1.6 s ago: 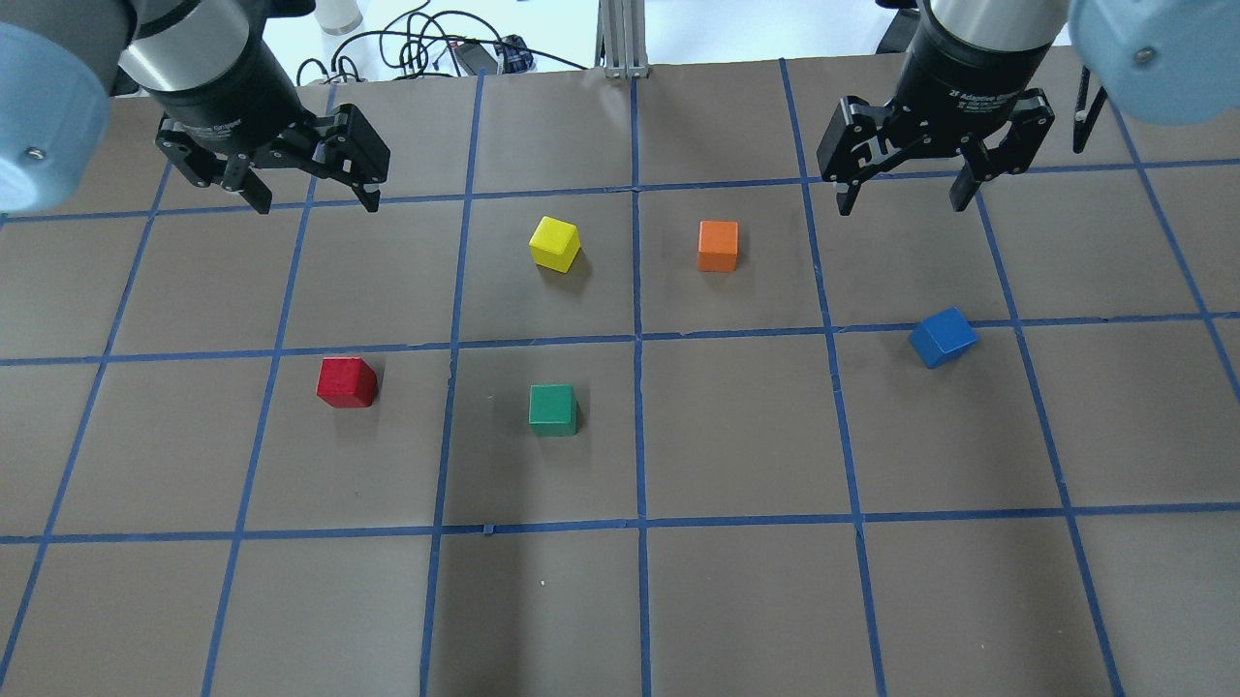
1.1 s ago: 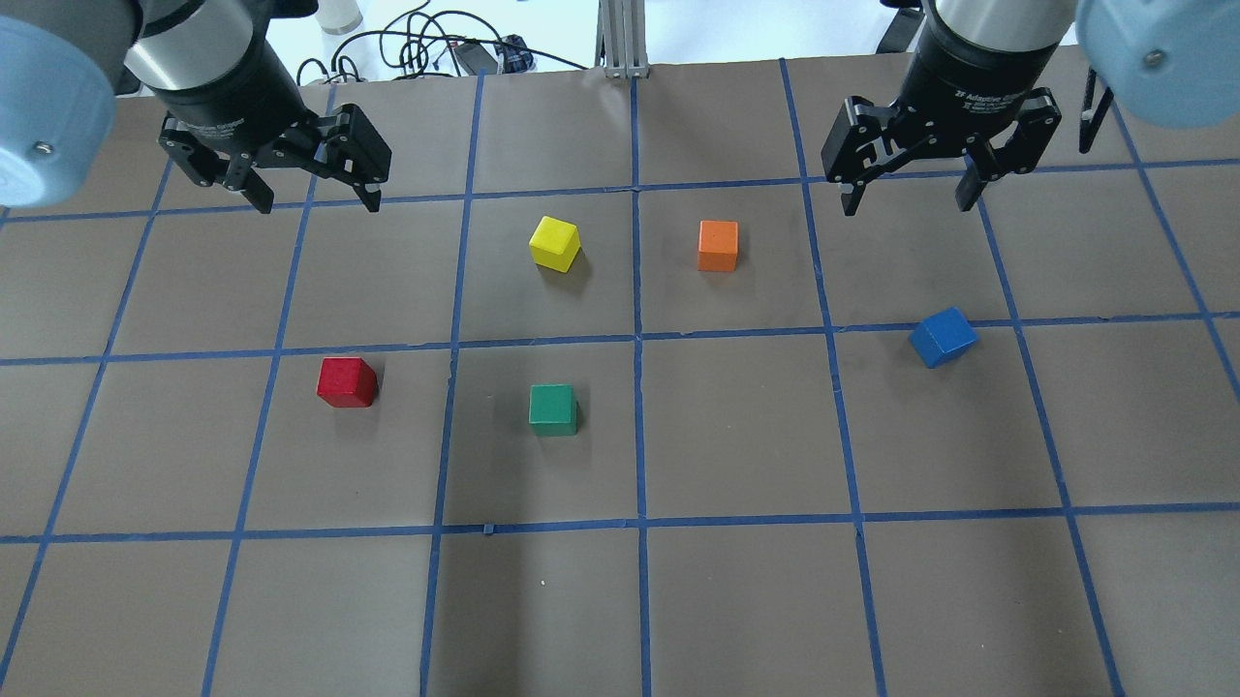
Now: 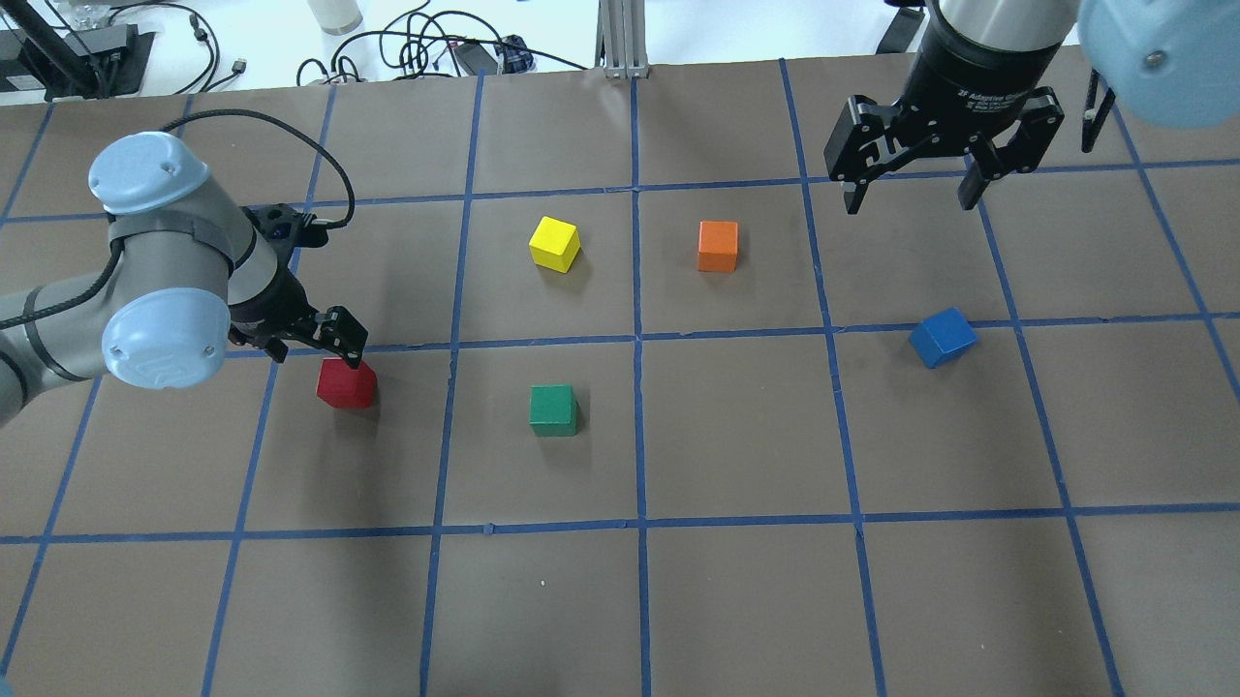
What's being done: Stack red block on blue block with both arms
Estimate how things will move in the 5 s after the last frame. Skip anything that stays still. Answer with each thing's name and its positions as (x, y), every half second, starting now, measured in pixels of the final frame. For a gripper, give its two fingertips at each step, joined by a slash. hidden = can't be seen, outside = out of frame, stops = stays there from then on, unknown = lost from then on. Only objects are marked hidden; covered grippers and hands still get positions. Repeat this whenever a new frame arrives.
red block: (347, 383) (371, 349) (396, 315) (420, 281) (587, 309) (666, 340) (685, 356) stops
robot's left gripper: (285, 354)/(353, 359) (306, 382)/(369, 384) (300, 355)/(340, 358) (401, 285)/(443, 286) (572, 309)/(614, 309) (645, 341)/(687, 341) (663, 356)/(704, 357) (639, 342)/(709, 344) (505, 265)/(584, 264) (358, 217)/(448, 214) (299, 250)/(394, 247)
robot's right gripper: (854, 205)/(959, 201) (855, 206)/(959, 202) (855, 207)/(960, 203) (855, 209)/(960, 205) (855, 209)/(960, 205) (856, 209)/(961, 206) (858, 207)/(963, 204) (856, 209)/(961, 206) (801, 248)/(901, 249) (702, 310)/(785, 306) (660, 336)/(735, 334)

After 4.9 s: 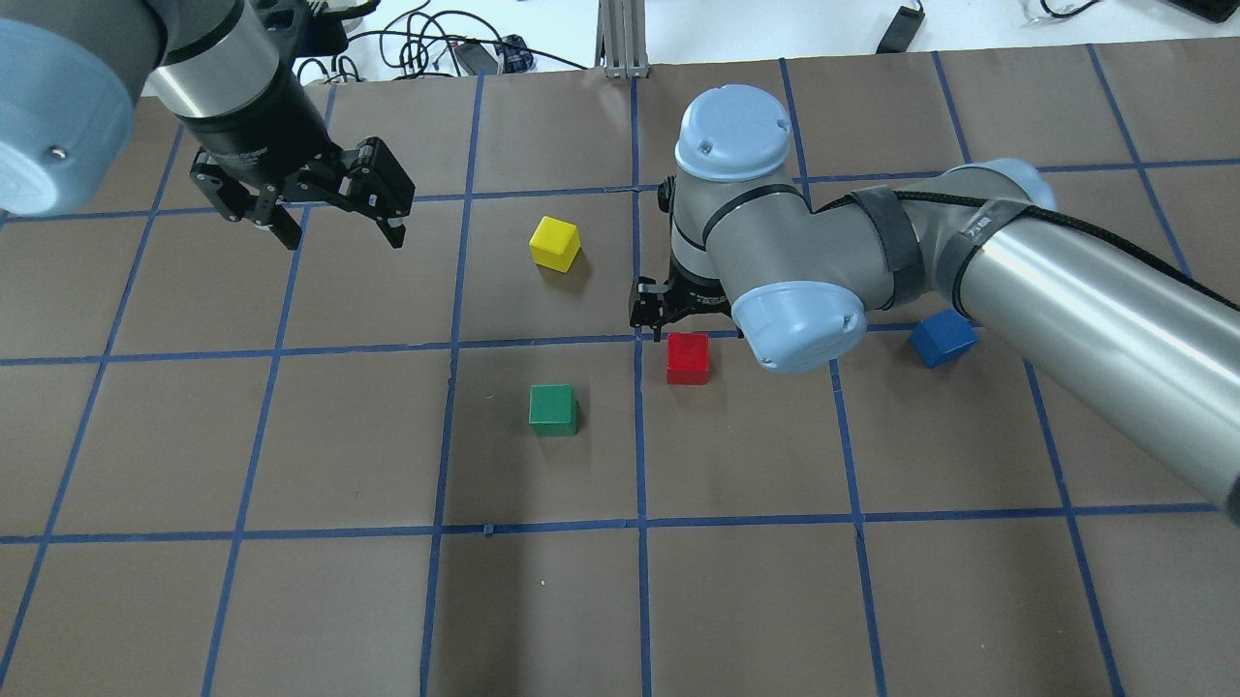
red block: (688, 358) (688, 358) (688, 358) (727, 340) (780, 321) (855, 320) (930, 318) (973, 318) stops
robot's left gripper: (302, 243)/(397, 240) (292, 265)/(387, 263) stops
robot's right gripper: (663, 333)/(739, 330) (647, 344)/(718, 344) (648, 350)/(714, 357) (677, 360)/(717, 361) (768, 316)/(812, 315) (900, 295)/(944, 285) (952, 314)/(992, 301) (947, 327)/(985, 315) stops

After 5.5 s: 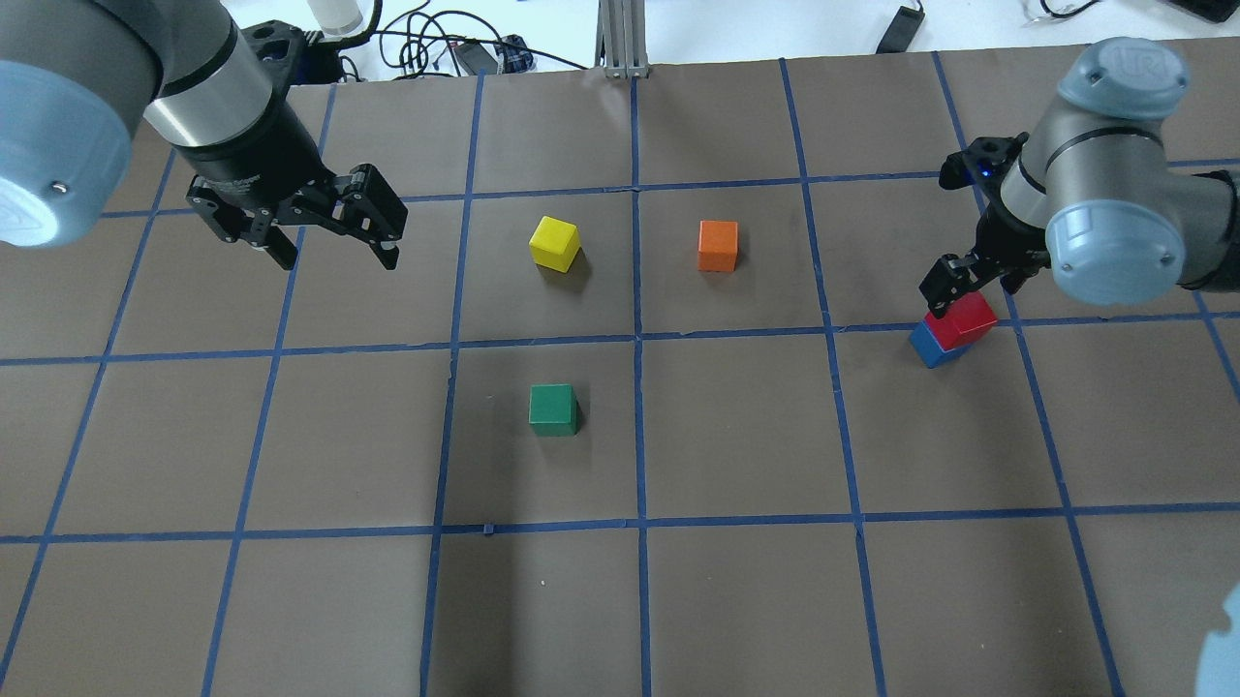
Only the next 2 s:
robot's left gripper: (297, 263)/(391, 262) (299, 264)/(392, 262) (300, 265)/(394, 263) (294, 258)/(390, 257) (288, 236)/(384, 236)
robot's right gripper: (938, 310)/(1005, 288) (941, 250)/(1022, 232) (886, 207)/(984, 194) (851, 204)/(951, 194) (850, 201)/(949, 193)

